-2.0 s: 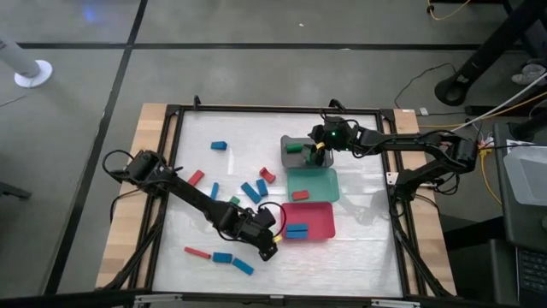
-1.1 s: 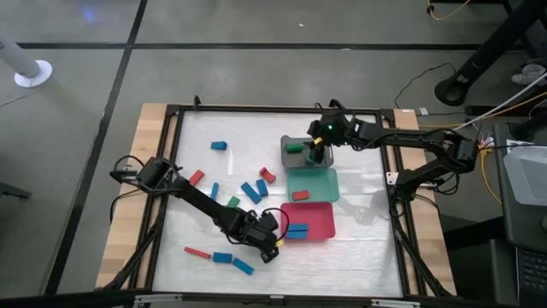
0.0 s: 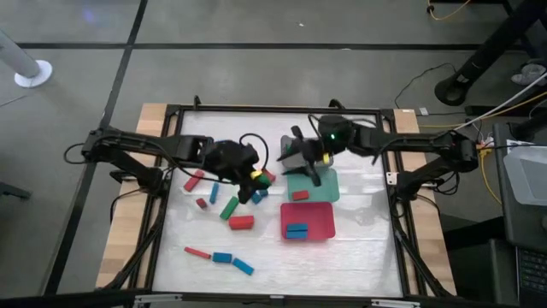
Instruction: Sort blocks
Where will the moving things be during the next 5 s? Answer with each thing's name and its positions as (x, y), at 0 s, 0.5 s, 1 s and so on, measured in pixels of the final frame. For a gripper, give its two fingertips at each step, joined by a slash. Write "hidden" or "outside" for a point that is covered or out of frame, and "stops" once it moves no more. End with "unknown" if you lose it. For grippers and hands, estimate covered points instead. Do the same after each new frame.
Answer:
small green block: (264, 180) (266, 177) (270, 174) (272, 177) (279, 182) (280, 179) (287, 160) (297, 146) (305, 146) (299, 155) (290, 164)
robot's left gripper: (264, 181)/(266, 186) (268, 178)/(268, 183) (272, 174)/(272, 178) (272, 177)/(273, 181) (278, 183)/(279, 187) (279, 180)/(280, 185) (254, 174)/(255, 180) (231, 142)/(235, 152) (221, 142)/(224, 149) stops
robot's right gripper: (281, 172)/(276, 159) (275, 180)/(271, 166) (274, 179)/(270, 165) (274, 185)/(269, 172) (278, 191)/(272, 179) (277, 189)/(273, 181) (278, 173)/(276, 164) (300, 143)/(301, 135) (305, 147)/(307, 139) (304, 149)/(309, 138) (302, 151)/(307, 139)

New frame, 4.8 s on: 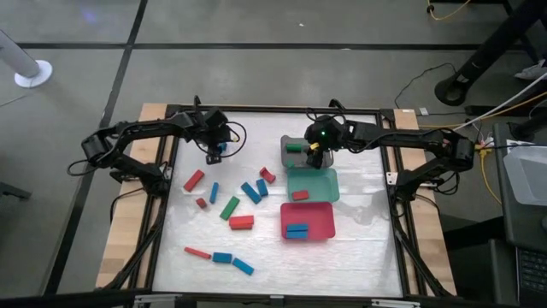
short blue block: (219, 145) hidden hidden (233, 148) (267, 170) (289, 188) (293, 197) (297, 207) (297, 209) stops
robot's left gripper: (221, 141)/(222, 150) (221, 141)/(222, 149) (222, 145)/(222, 149) (238, 155)/(239, 158) (274, 189)/(273, 192) (295, 198)/(295, 203) (304, 210)/(304, 216) (300, 209)/(301, 215) (299, 207)/(299, 213) (297, 205)/(297, 214) (301, 200)/(301, 212)
robot's right gripper: (303, 150)/(308, 138) (302, 151)/(307, 139) (297, 154)/(301, 142) (289, 157)/(291, 144) (292, 147)/(296, 134) (310, 141)/(316, 129) (340, 142)/(344, 129) (348, 158)/(349, 147) (350, 165)/(351, 155) (346, 172)/(345, 162) (346, 170)/(345, 159)

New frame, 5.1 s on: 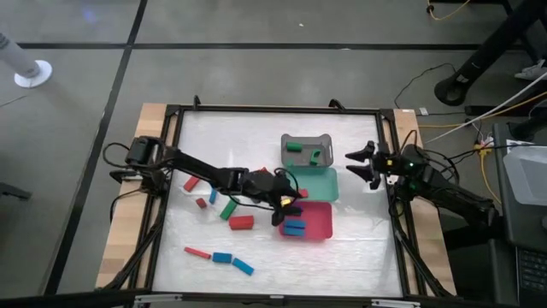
red arch block: (268, 175) hidden (268, 175) (268, 175) (268, 175) (268, 176) (267, 174) (292, 172) (303, 175) stops
robot's left gripper: (302, 198)/(302, 210) (302, 170)/(304, 184) (278, 155)/(286, 163) (259, 158)/(265, 167) (258, 164)/(265, 173) (260, 169)/(264, 173) (262, 170)/(262, 170) (290, 166)/(290, 166) (297, 165)/(301, 170) (259, 179)/(266, 179) (256, 185)/(263, 185)

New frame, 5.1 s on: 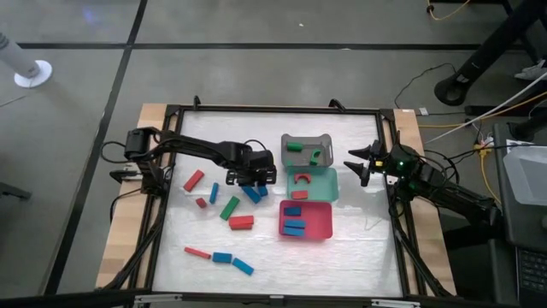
short blue block: (262, 187) (263, 188) (262, 187) (262, 187) (273, 195) (292, 204) (292, 210) (289, 214) stops
robot's left gripper: (255, 185)/(263, 185) (258, 184)/(265, 184) (259, 183)/(267, 182) (261, 184)/(266, 184) (271, 191)/(276, 191) (295, 201)/(297, 203) (295, 203)/(300, 208) (279, 210)/(281, 212) (251, 195)/(254, 198) (242, 181)/(242, 189) (253, 184)/(247, 190)

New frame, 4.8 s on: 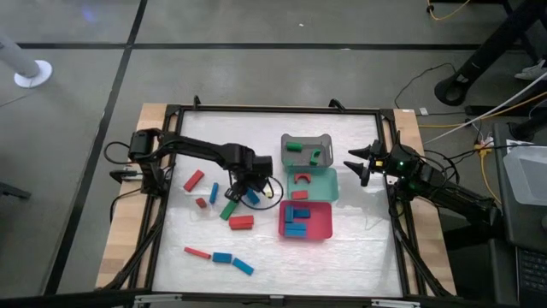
long blue block: (250, 193) (250, 193) (250, 193) (251, 193) (253, 194) hidden (294, 190) (305, 210) (315, 229) stops
robot's left gripper: (251, 182)/(246, 189) (256, 183)/(250, 190) (256, 187)/(251, 194) (256, 190)/(250, 196) (256, 193)/(250, 199) (257, 189)/(253, 193) (288, 185)/(287, 191) (302, 214)/(300, 222) (284, 228)/(281, 239) (250, 252)/(243, 263) (245, 259)/(237, 269)

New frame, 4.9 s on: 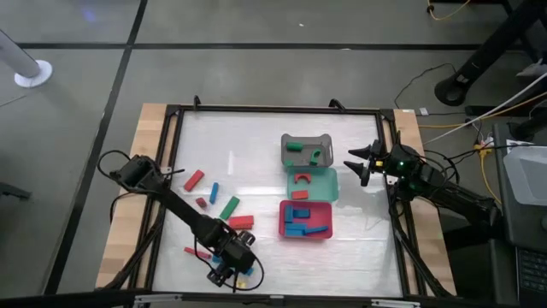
long blue block: (243, 266) (246, 264) (257, 255) (284, 231) (306, 217) (312, 219) stops
thin long red block: (197, 252) (197, 252) (197, 252) (197, 252) (197, 252) (197, 252) (197, 252) (197, 252) (198, 252) (212, 240) (244, 212)
robot's left gripper: (244, 261)/(237, 272) (244, 254)/(238, 262) (248, 253)/(247, 257) (286, 214)/(285, 218) (294, 207)/(293, 219) (223, 227)/(220, 239) (197, 236)/(193, 249) (199, 241)/(194, 253) (193, 244)/(189, 253) (192, 254)/(192, 256) (224, 251)/(224, 253)

